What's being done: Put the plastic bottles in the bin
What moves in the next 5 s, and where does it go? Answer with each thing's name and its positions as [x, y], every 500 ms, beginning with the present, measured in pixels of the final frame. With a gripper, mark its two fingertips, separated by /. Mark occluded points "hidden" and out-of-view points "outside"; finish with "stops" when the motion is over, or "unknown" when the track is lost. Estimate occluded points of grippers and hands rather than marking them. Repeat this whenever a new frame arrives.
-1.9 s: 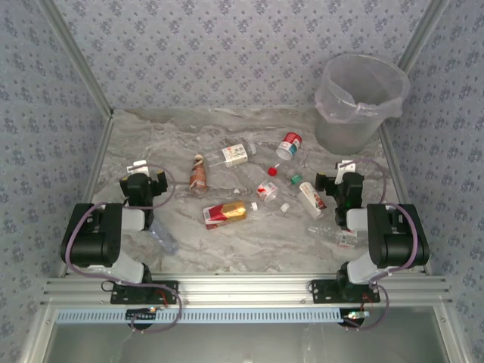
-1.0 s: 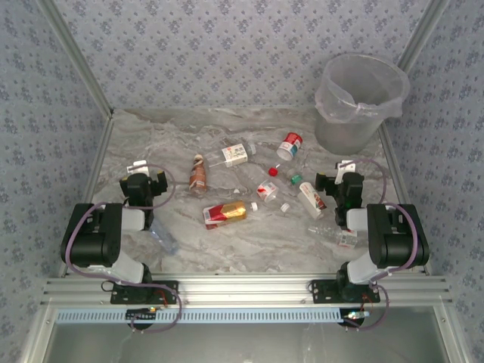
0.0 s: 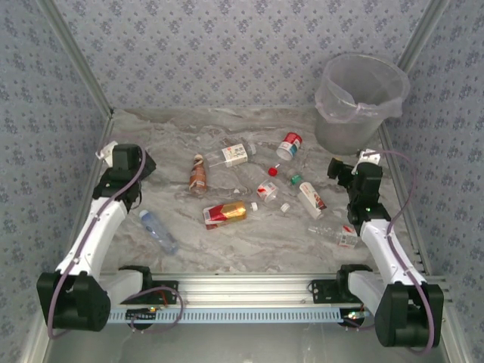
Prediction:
clear bluish water bottle: [159, 232] [159, 232] [159, 232] [160, 233] [162, 228] [167, 206] [193, 171] [213, 159] [219, 156] [225, 156] [235, 156]
robot's left gripper: [115, 176]/[138, 157] [131, 223]/[152, 203] [139, 229]/[158, 208] [144, 231]/[157, 217] [145, 229]/[156, 219] [152, 202]/[162, 192] [189, 151]/[199, 146] [218, 140]/[227, 137] [224, 138]/[233, 134] [223, 140]/[235, 134] [217, 139]/[233, 132]
robot's right gripper: [338, 160]/[366, 168] [342, 168]/[371, 178] [341, 173]/[371, 181] [352, 172]/[378, 186] [338, 170]/[363, 180] [306, 168]/[331, 171] [241, 166]/[262, 160] [225, 166]/[243, 160] [208, 172]/[221, 166] [214, 169]/[223, 166] [228, 169]/[238, 166]

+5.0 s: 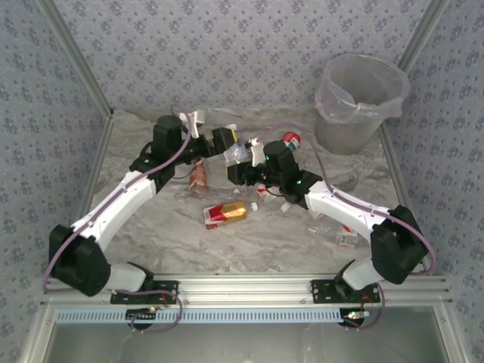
clear bluish water bottle: [235, 156] [278, 138] [332, 105] [363, 84] [360, 83] [357, 82] hidden hidden hidden hidden hidden
robot's left gripper: [217, 139]/[234, 132] [177, 149]/[200, 140] [155, 167]/[178, 154] [152, 172]/[174, 157] [153, 176]/[174, 160] [157, 178]/[178, 163] [159, 178]/[179, 163] [165, 183]/[187, 170] [168, 183]/[191, 172] [177, 184]/[200, 176] [202, 197]/[226, 197]
robot's right gripper: [227, 169]/[238, 166] [264, 150]/[277, 148] [316, 104]/[331, 104] [355, 85]/[371, 88] [353, 73]/[368, 77] [344, 95]/[360, 97] [343, 98]/[362, 101] [350, 81]/[374, 85] [342, 91]/[373, 96] [333, 138]/[363, 143] [327, 145]/[355, 151]

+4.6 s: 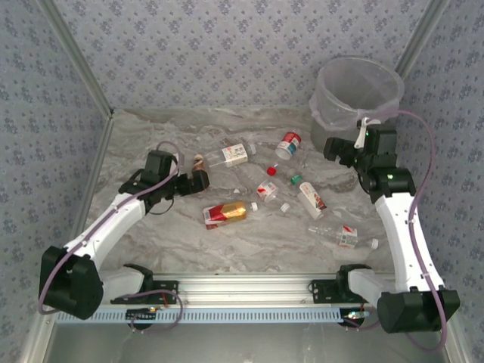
gold and red labelled bottle: [227, 214] [229, 215] [231, 216] [233, 217] [234, 215] [238, 209] [245, 193] [250, 188] [253, 187] stops
robot's left gripper: [182, 185]/[205, 178] [204, 200]/[228, 201] [211, 213]/[234, 219] [209, 217]/[231, 228] [217, 219]/[231, 227] [217, 215]/[231, 223] [226, 198]/[241, 205] [233, 192]/[248, 199] [235, 192]/[250, 199] [235, 192]/[252, 199] [231, 187]/[255, 195]
robot's right gripper: [331, 144]/[362, 149] [326, 146]/[355, 152] [326, 145]/[354, 151] [324, 144]/[351, 151] [321, 145]/[348, 151] [308, 147]/[334, 153] [282, 151]/[302, 158] [264, 159]/[274, 167] [264, 159]/[268, 163] [265, 159]/[269, 163] [266, 162]/[270, 166]

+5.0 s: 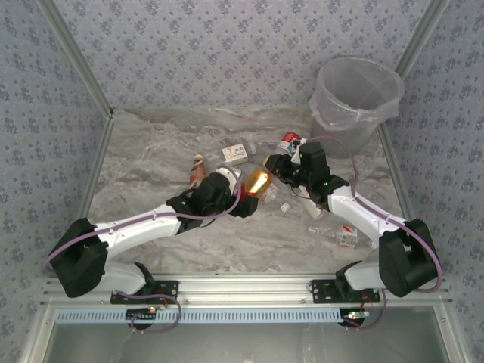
gold and red labelled bottle: [255, 188] [264, 172] [273, 157] [287, 136] [321, 92] [353, 69] [350, 84] [347, 98] [338, 113] hidden hidden
robot's left gripper: [231, 187]/[255, 195] [219, 181]/[244, 186] [199, 178]/[225, 179] [178, 185]/[205, 181] [172, 189]/[199, 183] stops
robot's right gripper: [266, 162]/[270, 166] [268, 154]/[272, 157] [280, 141]/[285, 143] [300, 108]/[306, 111] [337, 67]/[343, 70] [375, 49]/[381, 53] [369, 61]/[375, 65] [357, 78]/[363, 82] [350, 90]/[357, 95] [344, 88]/[361, 99] [348, 76]/[369, 88]

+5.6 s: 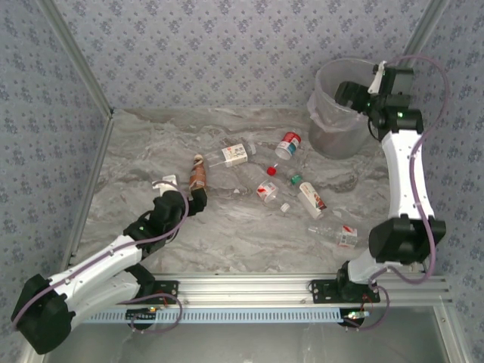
white-labelled bottle with green neck: [309, 196] [309, 196] [309, 196] [309, 196] [308, 196] [306, 196] [310, 187] [314, 175] [317, 158] [330, 125] [350, 84]
robot's left gripper: [172, 193]/[198, 186] [175, 189]/[201, 184] [178, 188]/[204, 183] [179, 188]/[205, 184] [179, 188]/[205, 184] [182, 185]/[208, 181] [181, 185]/[207, 181] [182, 184]/[208, 179] [184, 184]/[210, 179] [181, 186]/[206, 179] [174, 186]/[199, 178]
robot's right gripper: [343, 91]/[371, 100] [308, 139]/[337, 136] [296, 181]/[322, 173] [299, 198]/[323, 190] [299, 205]/[319, 198] [300, 205]/[313, 200] [304, 197]/[318, 191] [306, 183]/[320, 177] [307, 167]/[322, 163] [305, 136]/[321, 132] [327, 88]/[344, 89]

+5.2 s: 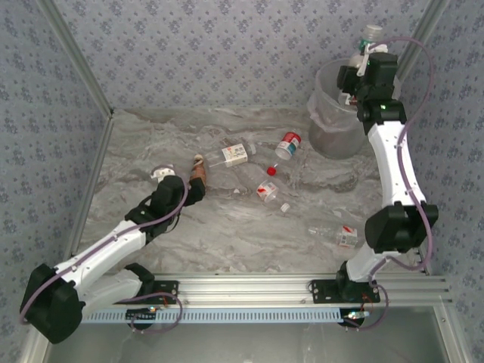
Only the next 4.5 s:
white-labelled bottle with green neck: [358, 68] [359, 72] [354, 84] [350, 92] [348, 101] hidden hidden hidden hidden hidden
robot's left gripper: [170, 188]/[195, 179] [166, 193]/[190, 182] [164, 195]/[188, 183] [160, 198]/[184, 185] [160, 199]/[183, 187] [159, 203]/[181, 190] [165, 198]/[187, 184] [168, 192]/[190, 179] [176, 184]/[200, 174] [185, 185]/[209, 180]
robot's right gripper: [346, 70]/[364, 72] [351, 76]/[369, 75] [347, 91]/[363, 86] [343, 100]/[360, 94] [341, 100]/[364, 93] [347, 88]/[374, 83] [344, 90]/[375, 91] [332, 104]/[363, 108] [329, 123]/[358, 130] [328, 125]/[357, 132]

